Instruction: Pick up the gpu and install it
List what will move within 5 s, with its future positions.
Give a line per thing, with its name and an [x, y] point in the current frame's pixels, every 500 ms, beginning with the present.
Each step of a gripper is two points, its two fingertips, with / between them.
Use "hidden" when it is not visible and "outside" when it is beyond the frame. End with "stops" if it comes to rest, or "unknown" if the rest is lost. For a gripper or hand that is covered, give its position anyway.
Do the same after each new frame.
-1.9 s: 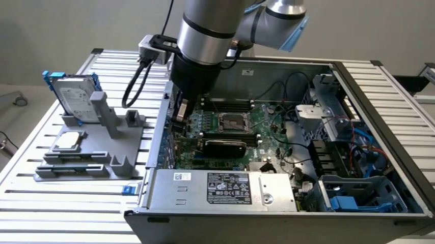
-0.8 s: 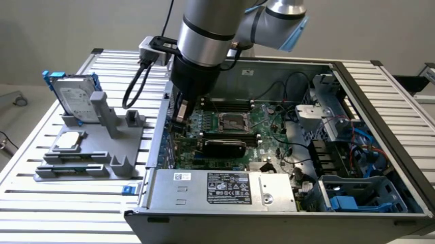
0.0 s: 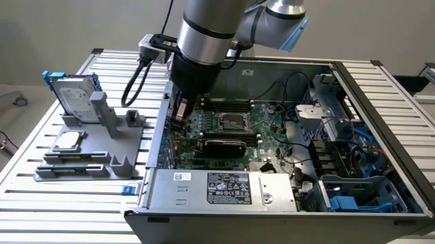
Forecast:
gripper: [177, 129]/[176, 129] [176, 128]/[176, 129] [176, 129]/[176, 129] [176, 130]/[176, 130] [176, 130]/[176, 130] [176, 129]/[176, 129] [178, 126]/[178, 127] [183, 128]/[183, 128] [191, 129]/[191, 129] [198, 129]/[197, 129] [202, 127]/[202, 127]

